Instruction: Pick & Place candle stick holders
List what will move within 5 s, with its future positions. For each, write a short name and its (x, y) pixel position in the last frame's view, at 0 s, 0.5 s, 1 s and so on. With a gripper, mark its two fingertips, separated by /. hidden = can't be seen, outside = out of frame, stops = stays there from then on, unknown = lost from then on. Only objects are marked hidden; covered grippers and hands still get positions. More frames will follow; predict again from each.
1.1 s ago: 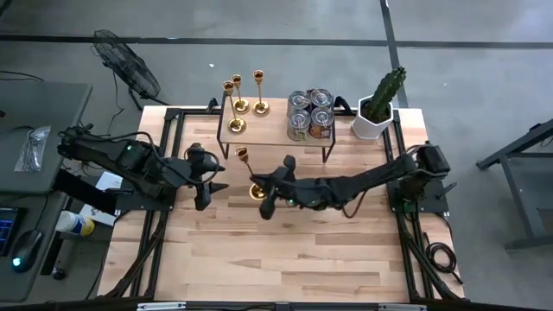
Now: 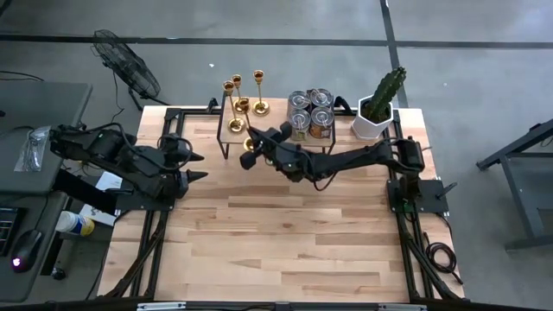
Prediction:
gold candlestick holder: (248, 127) (250, 116) (250, 114) (250, 111) (249, 113) (251, 115) (253, 117) stops
robot's right gripper: (249, 128)/(249, 128) (251, 116)/(251, 115) (254, 113)/(254, 113) (249, 114)/(249, 114) (248, 115)/(248, 114) (248, 115)/(249, 114) (246, 117)/(251, 112) (239, 122)/(250, 112) (242, 119)/(253, 108) (247, 116)/(258, 104) (259, 124)/(270, 113)

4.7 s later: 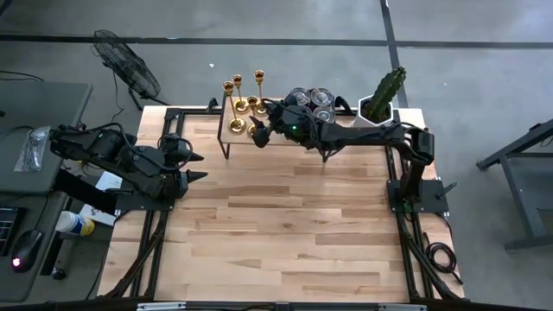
robot's left gripper: (204, 159)/(208, 173) (206, 158)/(209, 173) (207, 150)/(212, 165) (218, 158)/(221, 172) (214, 158)/(215, 171) (214, 158)/(215, 168) (208, 153)/(210, 164) (214, 163)/(217, 173) (212, 160)/(216, 170) (214, 165)/(217, 175) (215, 165)/(217, 175)
robot's right gripper: (251, 116)/(262, 104) (272, 136)/(282, 123) (302, 161)/(309, 147) (321, 165)/(325, 153) (346, 159)/(345, 149) (348, 160)/(346, 150) (353, 161)/(352, 151) (348, 172)/(348, 162) (347, 177)/(346, 166) stops

